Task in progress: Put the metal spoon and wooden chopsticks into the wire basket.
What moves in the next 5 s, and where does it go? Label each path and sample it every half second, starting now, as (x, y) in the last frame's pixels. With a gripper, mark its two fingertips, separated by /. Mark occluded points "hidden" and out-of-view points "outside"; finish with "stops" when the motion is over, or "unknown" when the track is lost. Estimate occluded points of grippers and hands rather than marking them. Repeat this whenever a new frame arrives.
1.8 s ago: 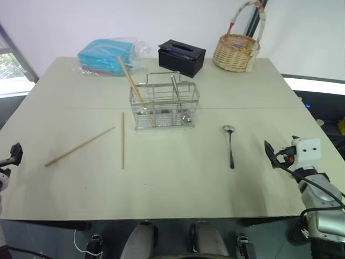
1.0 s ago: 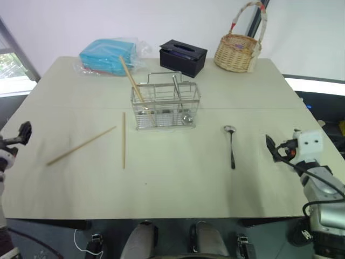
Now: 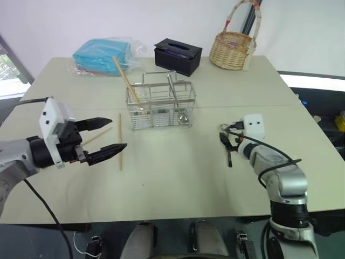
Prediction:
metal spoon: (228, 145) (226, 144) (233, 112) (198, 77) (171, 61) (172, 57) (174, 52) (172, 92) (170, 102) (176, 102) (181, 101)
wooden chopstick: (77, 148) (73, 150) (73, 150) (73, 150) (73, 150) (72, 151) (70, 151) (70, 151) (70, 151) (75, 149) (81, 146)
wooden chopstick: (121, 141) (118, 142) (118, 142) (118, 142) (117, 142) (115, 142) (114, 143) (114, 143) (114, 143) (119, 142) (123, 140)
left gripper: (113, 121)/(127, 144) (124, 117)/(137, 143) (123, 110)/(137, 134) (118, 103)/(135, 127) (112, 98)/(131, 122) (110, 93)/(130, 117) (108, 87)/(128, 112) (106, 85)/(128, 109) (90, 87)/(111, 107) (85, 103)/(101, 121) (87, 120)/(98, 137)
right gripper: (219, 133)/(241, 129) (223, 135)/(228, 134) (229, 97)/(233, 96) (193, 62)/(198, 61) (165, 46)/(169, 45) (167, 40)/(171, 39) (169, 33)/(174, 33) (161, 34)/(187, 30) (191, 30)/(217, 16) (203, 91)/(220, 69) (209, 152)/(218, 126)

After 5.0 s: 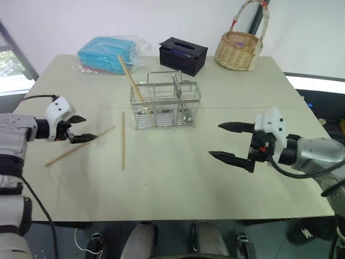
wooden chopstick: (81, 146) (81, 146) (80, 144) (72, 74) (98, 32) (138, 43) (147, 66) (147, 77) stops
left gripper: (87, 120)/(98, 137) (97, 127)/(105, 138) (99, 128)/(102, 133) outside outside (136, 11)/(139, 11) (143, 25)/(159, 28) (105, 11)/(136, 12) (84, 30)/(103, 31) (91, 84)/(96, 87) (103, 104)/(114, 109)
right gripper: (209, 152)/(218, 126) (216, 147)/(228, 123) (217, 149)/(230, 124) (215, 148)/(227, 123) (212, 145)/(225, 120) (210, 141)/(224, 117) (208, 135)/(223, 111) (205, 134)/(220, 109) (202, 137)/(214, 111) (199, 140)/(210, 112) (198, 142)/(211, 116)

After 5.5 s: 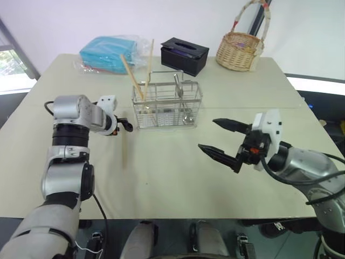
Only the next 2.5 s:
wooden chopstick: (125, 140) (111, 122) (94, 99) (115, 27) (151, 35) (163, 70)
left gripper: (115, 124)/(132, 131) (104, 109)/(115, 113) (89, 89)/(93, 90) (108, 14)/(112, 14) (147, 22)/(151, 23) (150, 43)/(165, 48)
right gripper: (198, 145)/(212, 120) (200, 144)/(214, 120) (201, 144)/(215, 119) (202, 142)/(217, 117) (205, 140)/(220, 117) (207, 138)/(223, 115)

